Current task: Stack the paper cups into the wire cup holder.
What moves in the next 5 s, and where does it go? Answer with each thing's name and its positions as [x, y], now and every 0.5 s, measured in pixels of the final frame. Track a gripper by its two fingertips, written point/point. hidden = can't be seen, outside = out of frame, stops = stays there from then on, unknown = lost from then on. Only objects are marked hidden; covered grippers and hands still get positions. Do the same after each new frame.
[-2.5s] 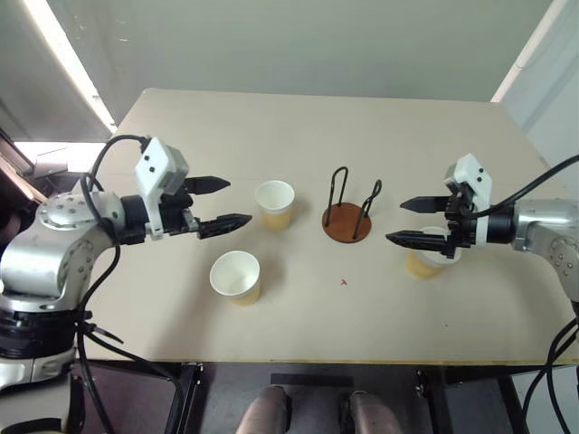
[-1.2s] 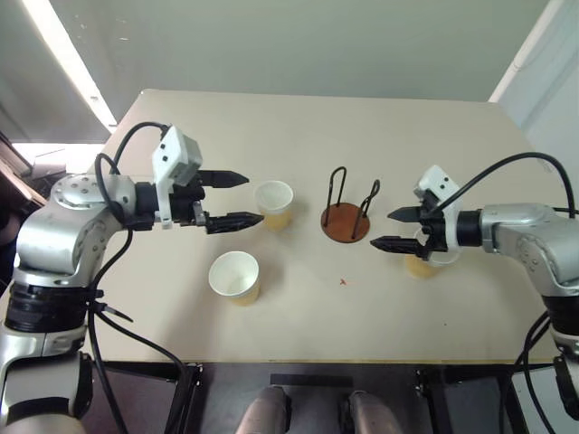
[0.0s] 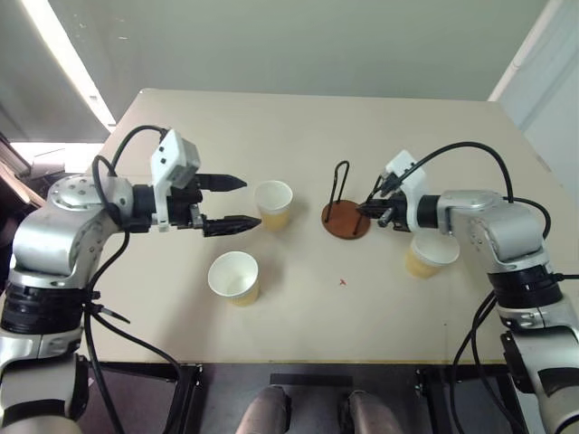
wire cup holder with wooden base: [349, 205] [343, 241] [339, 267] [337, 275] stops
yellow and white paper cup: [430, 253] [430, 253] [430, 253] hidden [426, 252] [425, 251] [424, 247] [413, 232] [391, 233] [369, 233] [353, 242]
left gripper: [247, 184]/[261, 221] [253, 226]/[255, 268] [254, 240]/[251, 284] [254, 237]/[252, 281] [257, 232]/[256, 275] [256, 224]/[256, 266] [252, 219]/[252, 263] [250, 214]/[248, 259] [255, 213]/[252, 259] [260, 213]/[255, 259] [263, 209]/[259, 255]
right gripper: [358, 207]/[356, 210] [360, 240]/[358, 245] [359, 265]/[359, 276] [373, 268]/[376, 295] [402, 256]/[407, 294] [419, 248]/[422, 279] [422, 249]/[421, 267] [418, 238]/[412, 248] [398, 239]/[394, 251] [378, 241]/[375, 253] [362, 231]/[364, 253]

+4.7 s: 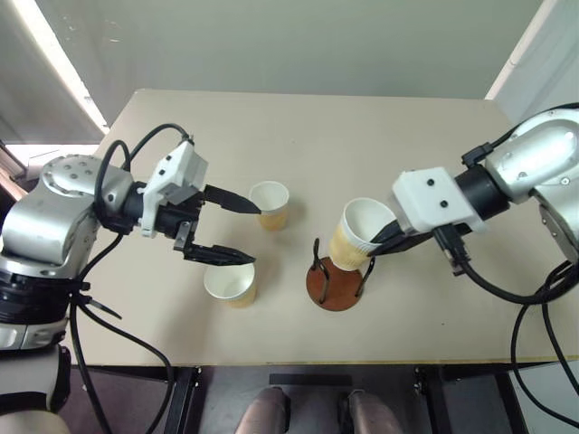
yellow and white paper cup: [360, 233] [343, 254] [334, 266] [334, 266] [335, 266] stops
yellow and white paper cup: [271, 204] [271, 204] [271, 204] [271, 204] [271, 204] [273, 201] [276, 194] [314, 185] [345, 197] [346, 226] [343, 241]
left gripper: [261, 212]/[256, 259] [265, 201]/[264, 247] [264, 184]/[267, 228] [266, 181]/[266, 223] [268, 189]/[269, 229] [271, 196]/[273, 223] [276, 203]/[277, 208] [310, 189]/[312, 198] [337, 199]/[340, 210] [338, 227]/[340, 238] [341, 233]/[333, 252]
right gripper: [370, 241]/[367, 254] [354, 210]/[358, 244] [354, 165]/[354, 207] [360, 155]/[358, 197] [363, 162]/[363, 206] [372, 170]/[374, 217] [383, 181]/[388, 230] [409, 194]/[414, 242] [428, 202]/[432, 251] stops

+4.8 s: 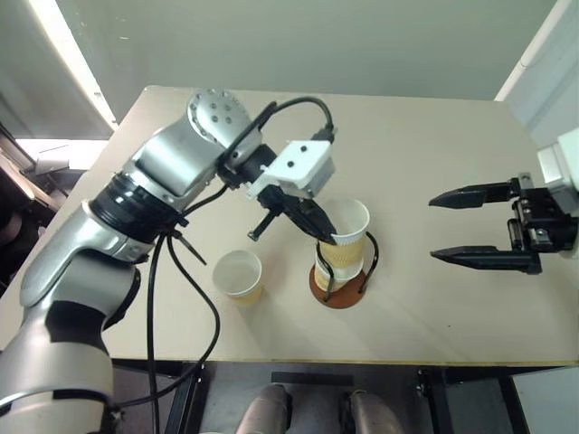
yellow and white paper cup: [343, 232] [342, 254] stops
yellow and white paper cup: [238, 277] [238, 277] [238, 277] [238, 277] [238, 277] [239, 276] [243, 273] [269, 244] [304, 204] [328, 212] [333, 221]
left gripper: [336, 234]/[337, 244] [350, 232]/[327, 265] [307, 216]/[287, 258] [269, 219]/[253, 265] [256, 227]/[243, 270] [254, 236]/[245, 269] [260, 252]/[259, 263] [285, 223]/[287, 232] [319, 177]/[321, 189] [345, 185]/[346, 197] [350, 197]/[351, 208]
right gripper: [428, 203]/[430, 253] [429, 205]/[430, 254] [420, 197]/[423, 246] [410, 194]/[416, 242] [406, 195]/[415, 243] [401, 200]/[412, 247] [401, 202]/[412, 250] [411, 199]/[421, 246] [428, 194]/[436, 240] [436, 197]/[441, 244] [441, 184]/[441, 234]

